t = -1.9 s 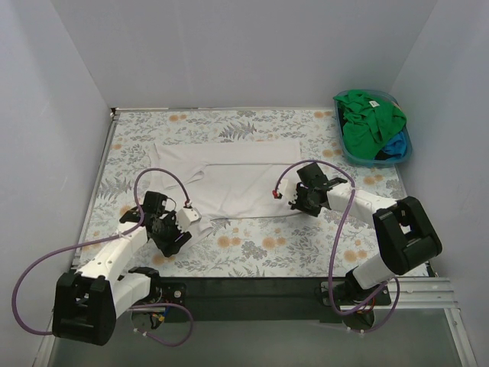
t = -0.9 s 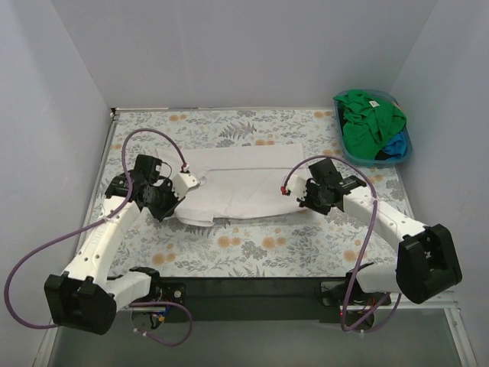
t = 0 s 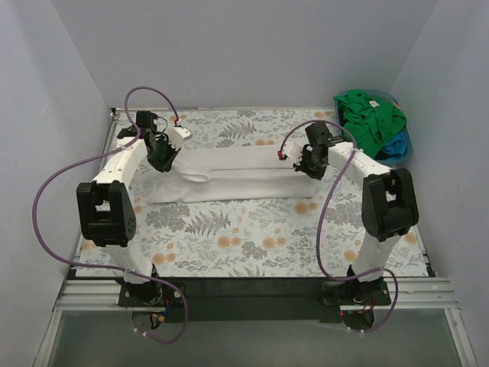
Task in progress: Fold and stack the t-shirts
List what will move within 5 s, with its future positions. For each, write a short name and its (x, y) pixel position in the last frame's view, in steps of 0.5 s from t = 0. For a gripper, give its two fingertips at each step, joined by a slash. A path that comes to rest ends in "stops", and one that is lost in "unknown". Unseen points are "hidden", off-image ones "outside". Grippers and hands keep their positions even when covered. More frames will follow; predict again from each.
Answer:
robot's left gripper: (169, 169)/(170, 170) (168, 168)/(169, 169) (163, 169)/(164, 170) (163, 168)/(167, 172) (163, 169)/(171, 170) (158, 178)/(170, 173) (160, 179)/(170, 172) (165, 181)/(174, 173) (168, 173)/(173, 168) (168, 168)/(172, 166) (143, 187)/(149, 182)
robot's right gripper: (312, 177)/(312, 177) (309, 173)/(309, 173) (307, 169)/(307, 169) (305, 171)/(308, 161) (295, 170)/(299, 163) (231, 168)/(240, 160) (208, 171)/(217, 168) (209, 185)/(219, 184) (216, 193)/(225, 190) (219, 195)/(228, 190) (221, 195)/(230, 190)

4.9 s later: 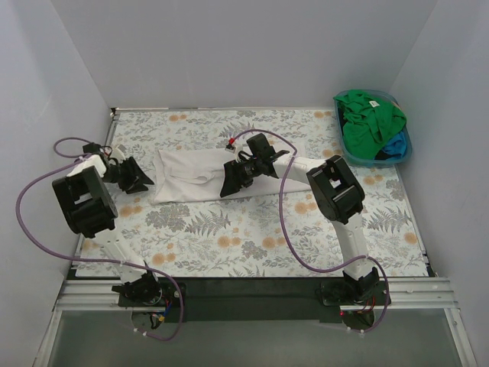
robot's left gripper: (148, 188)/(154, 183) (177, 175)/(183, 171) (207, 185)/(211, 184) (203, 171)/(207, 172) (204, 153)/(208, 154) (204, 185)/(209, 186) (199, 175)/(204, 176) (200, 153)/(204, 154) (163, 164)/(170, 163) (173, 170)/(178, 169) (172, 174)/(178, 172)

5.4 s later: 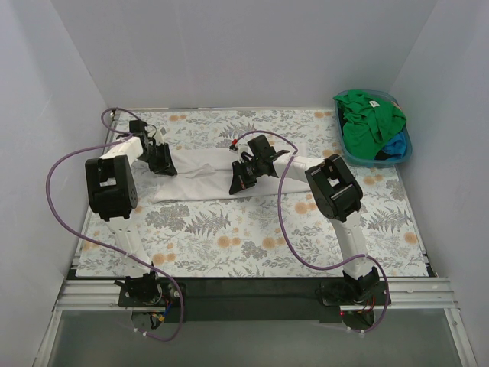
robot's left gripper: (174, 174)/(177, 173) (176, 158)/(178, 157) (182, 154)/(185, 153) (191, 173)/(192, 172) (200, 166)/(201, 165) (197, 162)/(199, 162) (196, 178)/(198, 178) (199, 166)/(201, 166) (206, 165)/(211, 165) (192, 176)/(198, 175) (185, 189)/(190, 188)
robot's right gripper: (230, 193)/(230, 193) (230, 193)/(230, 193) (230, 193)/(230, 193) (227, 188)/(227, 188) (236, 178)/(236, 178) (242, 177)/(242, 177) (251, 176)/(251, 176) (255, 180)/(255, 180) (255, 180)/(255, 180) (274, 141)/(274, 141) (277, 170)/(277, 170)

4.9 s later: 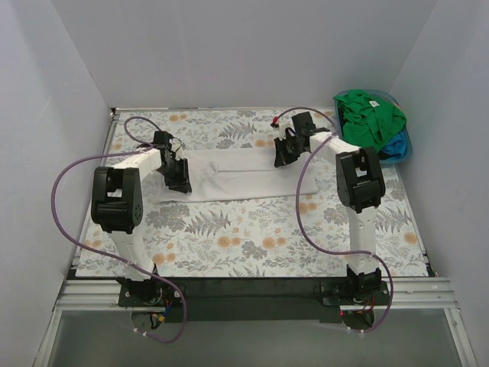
white t-shirt: (235, 174) (223, 186) (214, 186) (213, 186) (219, 182) (231, 175) (234, 176) (236, 177) stops
robot's left gripper: (185, 191)/(190, 190) (204, 141)/(210, 141) (197, 153)/(203, 153) (191, 171)/(197, 170) (203, 184)/(208, 183) (216, 175)/(221, 173) (222, 177)/(227, 175) (205, 181)/(213, 180) (196, 192)/(207, 199) (205, 225)/(206, 238) (213, 235)/(213, 248)
robot's right gripper: (276, 167)/(276, 167) (255, 228)/(255, 228) (252, 166)/(252, 166) (238, 159)/(239, 159) (246, 157)/(247, 157) (265, 143)/(266, 143) (263, 147)/(264, 147) (247, 191)/(248, 191) (256, 196)/(259, 194) (265, 238)/(263, 223) (266, 242)/(263, 229)

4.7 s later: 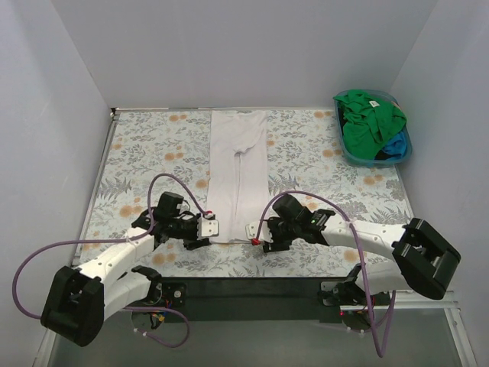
white t-shirt: (238, 177) (238, 177) (239, 177) (242, 186) (242, 176) (241, 167) stops
robot's left gripper: (212, 231)/(212, 244) (214, 234)/(213, 246) (214, 238)/(213, 240) (217, 245)/(217, 247) (216, 204)/(216, 206) (218, 171)/(218, 173) (217, 162)/(219, 168) (212, 169)/(216, 179) (217, 191)/(222, 205) (218, 200)/(220, 206) (218, 194)/(219, 196)
robot's right gripper: (269, 247)/(266, 233) (264, 244)/(261, 233) (259, 237)/(259, 237) (267, 245)/(267, 245) (266, 208)/(266, 208) (264, 178)/(264, 178) (264, 173)/(263, 160) (264, 172)/(265, 162) (267, 208)/(266, 196) (267, 201)/(267, 201) (268, 195)/(268, 195)

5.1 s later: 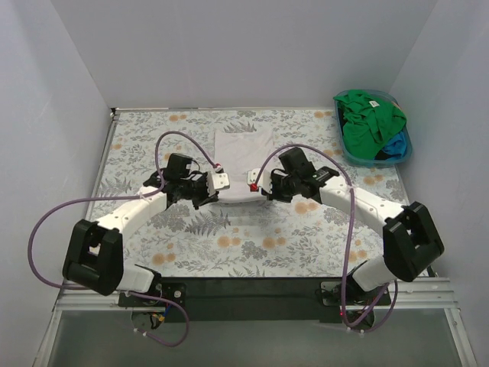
white t-shirt: (242, 166) (245, 211) (244, 197) (245, 217) (247, 235) (247, 238) (247, 238) (247, 238) (247, 237) (246, 232) (245, 232)
robot's left gripper: (218, 199)/(219, 200) (215, 237)/(215, 239) (219, 172)/(220, 173) (221, 187)/(221, 188) (216, 213)/(220, 219) (241, 206)/(244, 217) (251, 215)/(252, 224) (253, 218)/(253, 220) (253, 213)/(253, 215) (253, 202)/(253, 204) (253, 202)/(253, 204)
robot's right gripper: (269, 196)/(269, 196) (275, 234)/(275, 234) (271, 179)/(271, 179) (270, 184)/(270, 184) (274, 223)/(275, 217) (261, 192)/(262, 190) (257, 198)/(258, 198) (250, 211)/(251, 211) (249, 220)/(250, 220) (248, 224)/(249, 224) (247, 220)/(248, 220)

